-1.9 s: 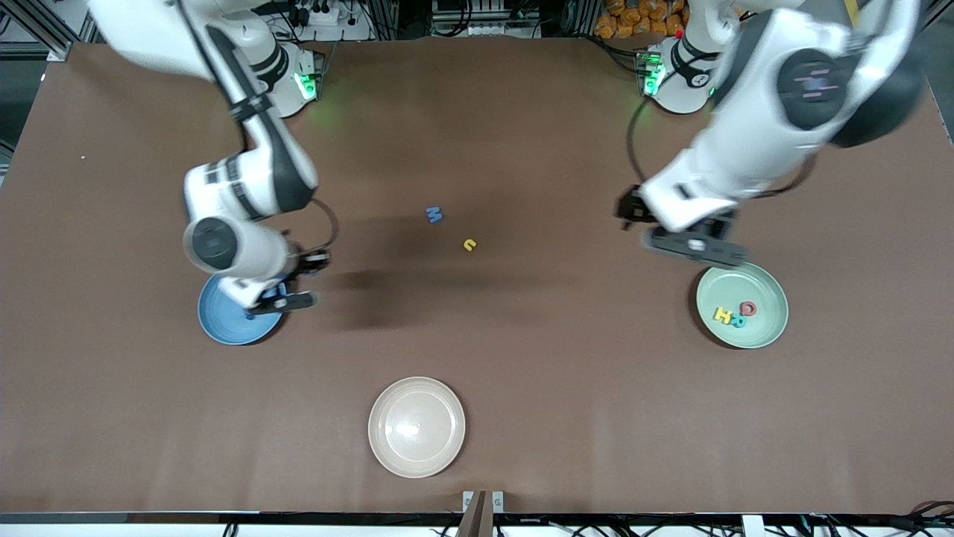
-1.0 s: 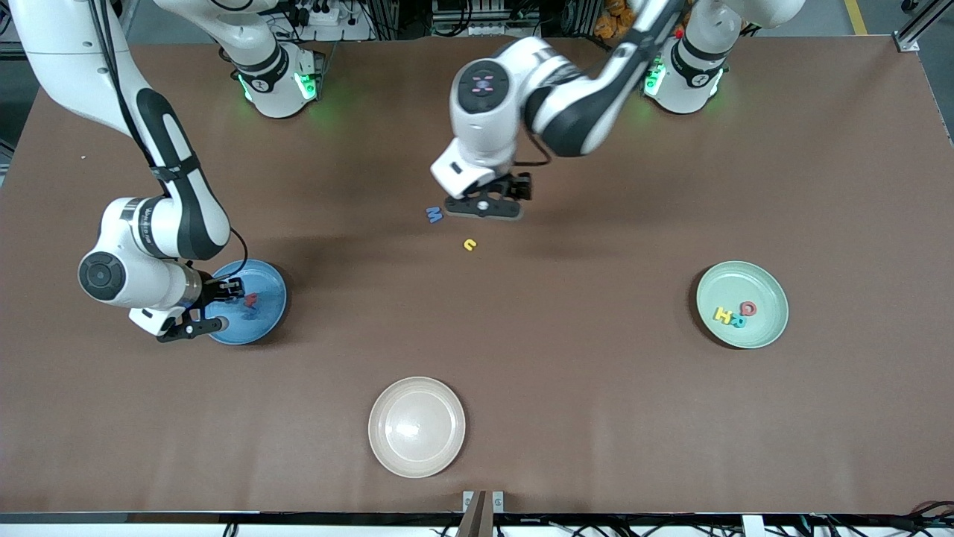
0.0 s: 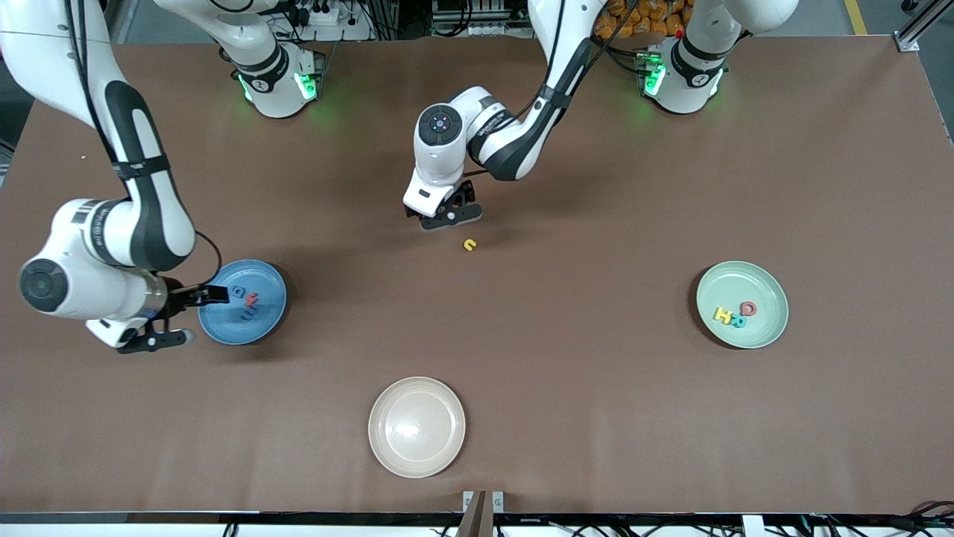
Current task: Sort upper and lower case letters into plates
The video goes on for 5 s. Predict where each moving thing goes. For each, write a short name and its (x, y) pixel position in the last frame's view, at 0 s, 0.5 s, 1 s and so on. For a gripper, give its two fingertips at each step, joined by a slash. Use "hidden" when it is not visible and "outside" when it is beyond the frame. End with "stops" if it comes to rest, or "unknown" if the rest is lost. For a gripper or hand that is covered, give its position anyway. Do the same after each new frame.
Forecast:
robot's left gripper: (420, 216)/(457, 207) (417, 216)/(448, 209) (418, 216)/(443, 210) (423, 219)/(436, 216) (446, 246)/(460, 244) (577, 275)/(594, 275) (692, 271)/(709, 271) (715, 271)/(732, 271) (737, 278)/(753, 278) (742, 295)/(781, 296) (744, 275)/(798, 275)
robot's right gripper: (185, 306)/(225, 299) (181, 306)/(222, 300) (213, 304)/(254, 302) (243, 302)/(283, 303) (270, 298)/(309, 305) (366, 272)/(403, 287) (438, 234)/(471, 253) (452, 240)/(483, 257) stops

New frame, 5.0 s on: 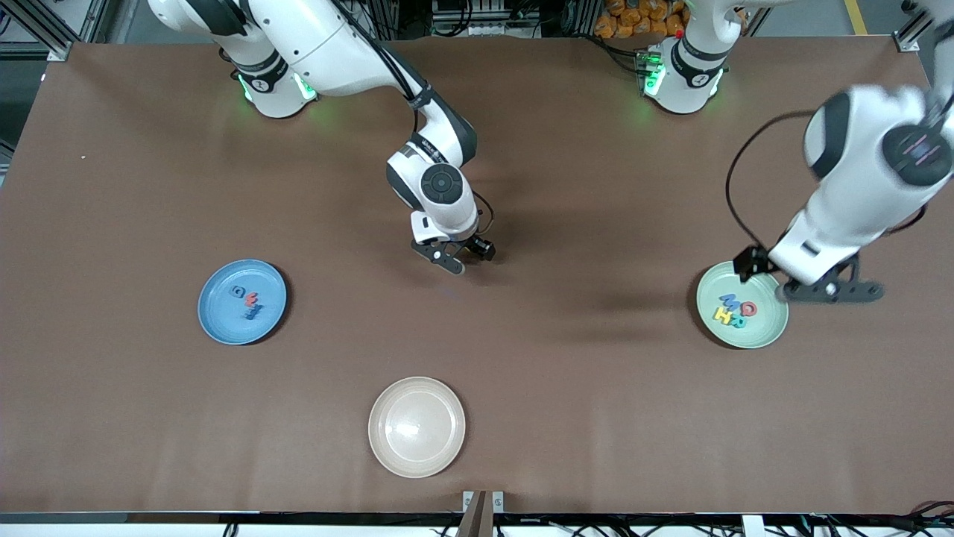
yellow lowercase letter u: hidden (470, 245) (470, 245) hidden hidden hidden hidden (253, 298) stops
robot's left gripper: (744, 280)/(798, 280) (763, 224)/(825, 225) (775, 212)/(840, 212) (772, 211)/(837, 212) (773, 210)/(838, 210) (783, 211)/(845, 211) (790, 211)/(852, 210) stops
robot's right gripper: (453, 239)/(482, 256) (460, 241)/(481, 252) (467, 244)/(476, 249) (431, 254)/(441, 260) (335, 279)/(346, 283) (253, 298)/(265, 301) (239, 297)/(251, 298) (209, 297)/(248, 299) (154, 284)/(206, 285) (130, 233)/(190, 230) (105, 216)/(166, 215)

